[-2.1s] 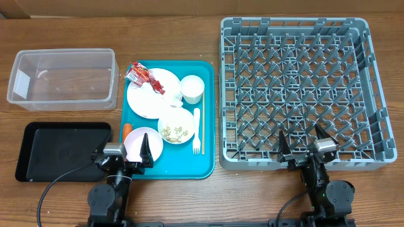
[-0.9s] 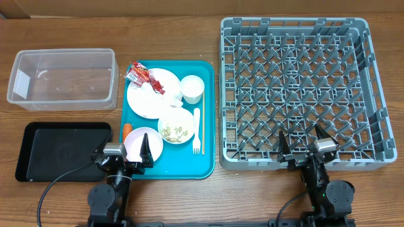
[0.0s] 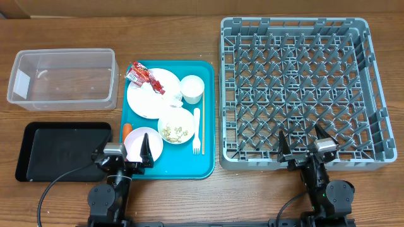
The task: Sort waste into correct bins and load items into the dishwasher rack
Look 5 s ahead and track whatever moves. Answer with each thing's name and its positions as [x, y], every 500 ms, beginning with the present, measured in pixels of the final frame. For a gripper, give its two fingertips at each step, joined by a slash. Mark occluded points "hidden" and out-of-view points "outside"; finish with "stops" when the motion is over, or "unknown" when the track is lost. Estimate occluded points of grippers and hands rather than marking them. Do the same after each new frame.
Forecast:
robot's left gripper: [113, 133]/[146, 134] [107, 128]/[144, 134] [79, 110]/[126, 117] [91, 79]/[134, 76] [118, 81]/[144, 76] [132, 84]/[153, 77] [134, 72]/[152, 64] [144, 80]/[160, 73] stops

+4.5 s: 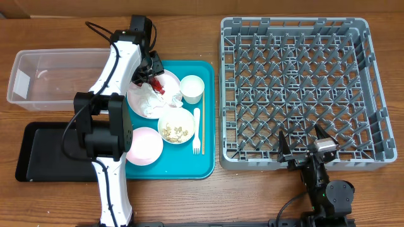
red snack wrapper: [146, 78] [148, 79] [149, 78] [149, 74] [141, 71] [106, 73] [67, 85] [69, 93] stops
robot's left gripper: [145, 79]/[157, 73] [145, 80]/[157, 75] [154, 77]/[154, 77] [153, 72]/[153, 72] [149, 60]/[149, 59] [99, 64]/[99, 64] [63, 74]/[63, 74] [69, 85]/[70, 83] [66, 86]/[69, 82] [46, 81]/[46, 81] [53, 133]/[53, 133]

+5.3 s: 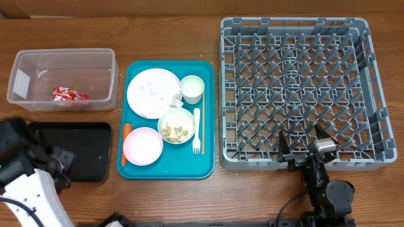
black tray: [64, 152] [64, 152] [64, 152] [64, 152] [64, 152] [64, 152] [65, 147] [65, 144] [65, 142] stops
robot's left gripper: [66, 173]/[66, 173] [64, 194]/[64, 194] [58, 199]/[58, 199] [59, 199]/[59, 199] [64, 193]/[64, 193] [67, 187]/[67, 187] [69, 180]/[69, 179] [69, 175]/[69, 175] [69, 171]/[69, 170] [76, 182]/[76, 182] [64, 138]/[64, 137]

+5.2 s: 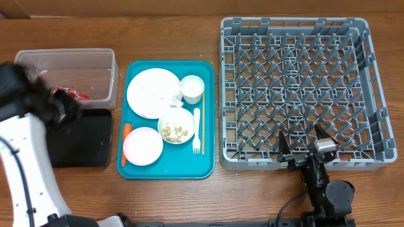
large crumpled white napkin: [147, 99] [147, 99] [147, 99] [147, 99] [147, 93] [127, 81] [83, 83] [68, 87] [72, 86] [75, 84] [76, 84]
robot's left gripper: [80, 112]/[82, 111] [138, 73]/[147, 69] [150, 95]/[157, 92] [153, 96]/[158, 94] [155, 93]/[155, 93] [138, 65]/[138, 65] [80, 74]/[80, 74] [70, 76]/[70, 76] [72, 77]/[74, 76] [67, 89]/[87, 74] [131, 75]/[151, 68]

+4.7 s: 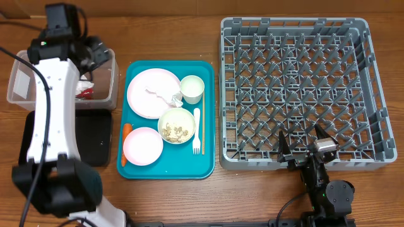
small crumpled white napkin: [168, 96] [168, 96] [168, 96] [169, 97] [164, 95] [130, 84] [97, 73] [92, 77] [87, 82] [83, 86] [83, 86]
robot's left gripper: [85, 68]/[106, 54] [151, 83]/[170, 77] [158, 96]/[176, 85] [162, 100]/[174, 93] [163, 96]/[163, 96] [136, 62]/[136, 62] [89, 71]/[89, 71] [70, 82]/[70, 81] [52, 95]/[73, 76] [49, 90]/[72, 69] [108, 81]/[137, 71]

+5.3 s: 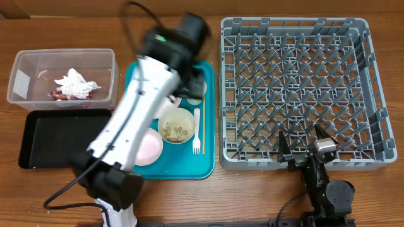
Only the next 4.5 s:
robot's left gripper: [175, 93]/[195, 95] [195, 121]/[210, 124] [189, 117]/[207, 122] [188, 123]/[205, 128] [189, 129]/[203, 133] [190, 133]/[200, 135] [192, 132]/[199, 134] [194, 132]/[194, 132] [192, 132]/[192, 132] [192, 128]/[192, 128]

